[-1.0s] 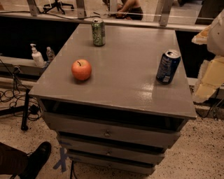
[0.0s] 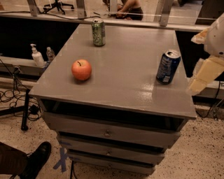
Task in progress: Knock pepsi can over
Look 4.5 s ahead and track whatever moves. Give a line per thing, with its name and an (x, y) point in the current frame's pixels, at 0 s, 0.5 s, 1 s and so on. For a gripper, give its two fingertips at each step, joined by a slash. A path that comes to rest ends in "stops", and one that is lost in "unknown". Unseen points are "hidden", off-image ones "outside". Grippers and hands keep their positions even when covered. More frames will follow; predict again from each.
blue pepsi can: (168, 67) (168, 67) (168, 67) (168, 67) (168, 67) (166, 67) (160, 66) (140, 75) (133, 76) (132, 74)
robot gripper: (189, 92)/(193, 40) (188, 84)/(198, 38) (183, 82)/(197, 45) (177, 84)/(192, 54) (169, 84)/(185, 60) (158, 82)/(177, 59) (143, 78)/(169, 55) (123, 78)/(153, 53) (118, 81)/(147, 52) (138, 77)/(161, 46)

